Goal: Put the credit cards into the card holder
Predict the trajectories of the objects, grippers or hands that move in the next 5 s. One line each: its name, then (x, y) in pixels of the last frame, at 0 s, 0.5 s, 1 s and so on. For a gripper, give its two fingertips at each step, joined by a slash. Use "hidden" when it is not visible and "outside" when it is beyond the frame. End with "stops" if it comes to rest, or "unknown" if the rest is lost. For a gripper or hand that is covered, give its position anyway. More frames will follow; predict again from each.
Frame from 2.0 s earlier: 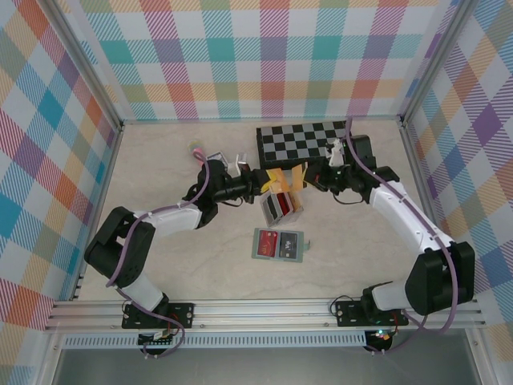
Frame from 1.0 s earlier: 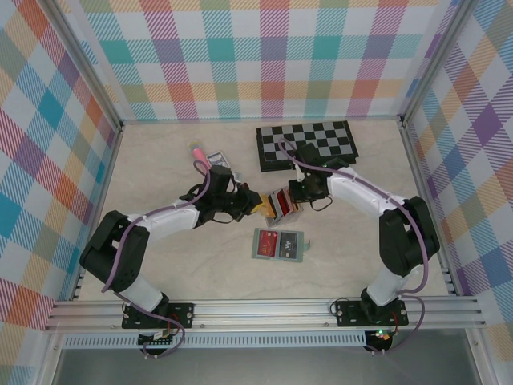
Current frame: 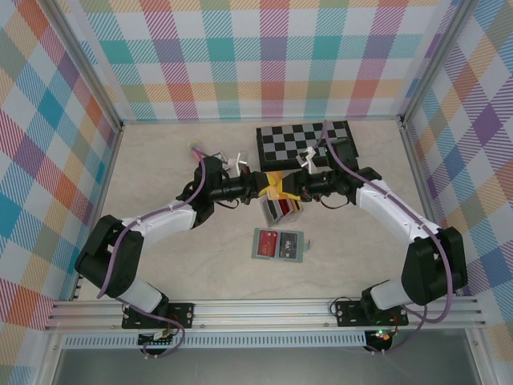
orange credit card: (276, 185) (280, 188) (297, 227) (300, 232) (302, 237) (299, 237) (302, 237) (299, 236) (294, 234) (286, 230) (298, 233)
robot's left gripper: (275, 182)/(275, 182) (271, 193)/(276, 186) (246, 226)/(261, 218) (246, 239)/(263, 233) (247, 242)/(262, 237) (247, 242)/(259, 239) (248, 243)/(256, 240) (248, 243)/(256, 240) (248, 243)/(256, 241) (251, 242)/(258, 240) (259, 244)/(265, 242)
robot's right gripper: (277, 190)/(281, 193) (283, 191)/(283, 191) (300, 229)/(300, 229) (305, 235)/(305, 235) (303, 242)/(303, 243) (299, 241)/(300, 241) (301, 241)/(301, 241) (299, 241)/(299, 241) (295, 238)/(296, 238) (286, 234)/(287, 234) (298, 236)/(299, 237)

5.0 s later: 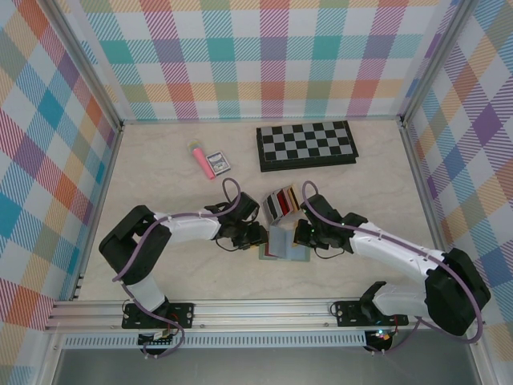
orange credit card: (298, 233) (297, 229) (289, 237) (283, 237) (283, 234) (286, 230) (283, 234) (277, 232) (277, 235) hidden hidden
robot's left gripper: (259, 244)/(265, 242) (257, 244)/(263, 242) (256, 243)/(265, 240) (258, 244)/(265, 242) (258, 244)/(267, 241) (251, 238)/(263, 237) (253, 238)/(261, 237) (267, 239)/(267, 239) stops
robot's right gripper: (298, 236)/(298, 237) (296, 233)/(297, 233) (290, 241)/(290, 241) (283, 241)/(283, 242) (293, 243)/(294, 244) (298, 239)/(299, 239) (282, 237)/(283, 237) (278, 236)/(278, 236) (277, 240)/(277, 240) (290, 240)/(291, 240) (308, 236)/(309, 236)

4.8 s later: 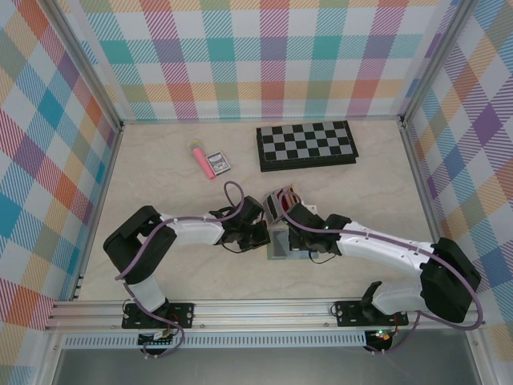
robot's right gripper: (298, 237)/(300, 237) (314, 234)/(316, 234) (283, 243)/(283, 243) (291, 240)/(292, 240) (313, 235)/(314, 235) (281, 238)/(282, 238) (277, 240)/(278, 240) (295, 239)/(296, 239) (316, 231)/(318, 231) (306, 243)/(307, 243) (312, 236)/(313, 237)

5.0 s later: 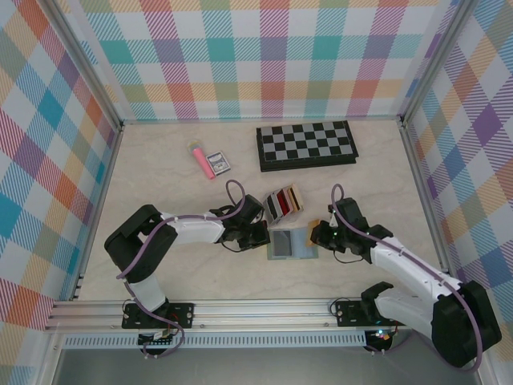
orange credit card: (313, 233) (304, 234) (297, 236) (294, 238) (293, 238) (291, 239) (285, 241) (287, 241) (286, 242) stops
robot's right gripper: (312, 236)/(313, 237) (301, 233)/(302, 234) (297, 241)/(298, 241) (296, 239)/(297, 239) (296, 242)/(297, 242) (293, 242)/(294, 243) (285, 245)/(287, 246) (288, 243)/(292, 244) (286, 239)/(292, 241) (281, 240)/(286, 241) (287, 241)/(290, 242)

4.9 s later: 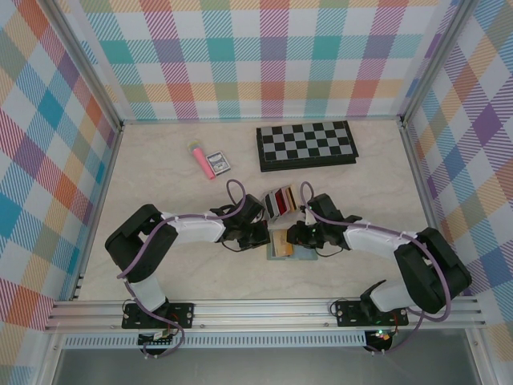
orange credit card: (283, 243) (282, 244) (280, 244) (280, 245) (280, 245) (280, 245) (279, 244) (277, 244) stops
robot's left gripper: (268, 242)/(268, 242) (268, 242)/(268, 242) (267, 242)/(267, 242) (265, 242)/(265, 242) (264, 243)/(264, 243) (262, 244)/(262, 244) (262, 244)/(267, 242) (266, 242)/(270, 241) (266, 234)/(272, 232) (254, 236)/(263, 233) (261, 238)/(268, 235)
robot's right gripper: (287, 239)/(291, 240) (283, 242)/(287, 244) (302, 233)/(314, 236) (308, 240)/(328, 244) (307, 245)/(323, 248) (316, 234)/(336, 239) (313, 242)/(320, 244) (314, 242)/(316, 243) (310, 241)/(312, 241) stops

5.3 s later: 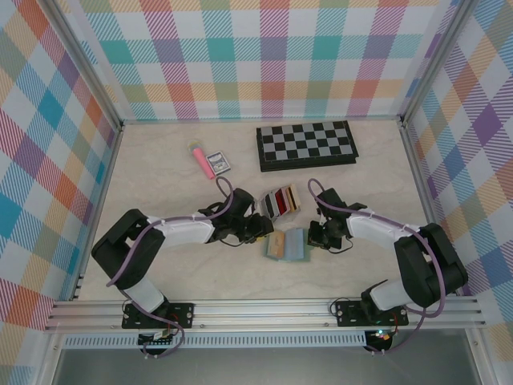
robot's left gripper: (268, 235)/(273, 231) (289, 234)/(295, 231) (291, 239)/(297, 236) (280, 237)/(289, 234) (278, 241)/(288, 240) (284, 244)/(291, 244) (285, 244)/(290, 244) (285, 244)/(290, 244) (285, 244)/(290, 244) (266, 229)/(277, 228) (168, 210)/(197, 200)
robot's right gripper: (310, 244)/(312, 244) (309, 241)/(314, 242) (316, 241)/(320, 242) (317, 242)/(317, 242) (315, 241)/(315, 241) (308, 238)/(308, 238) (301, 242)/(301, 242) (299, 242)/(299, 242) (298, 244)/(298, 244) (306, 212)/(324, 218) (349, 205)/(375, 208)

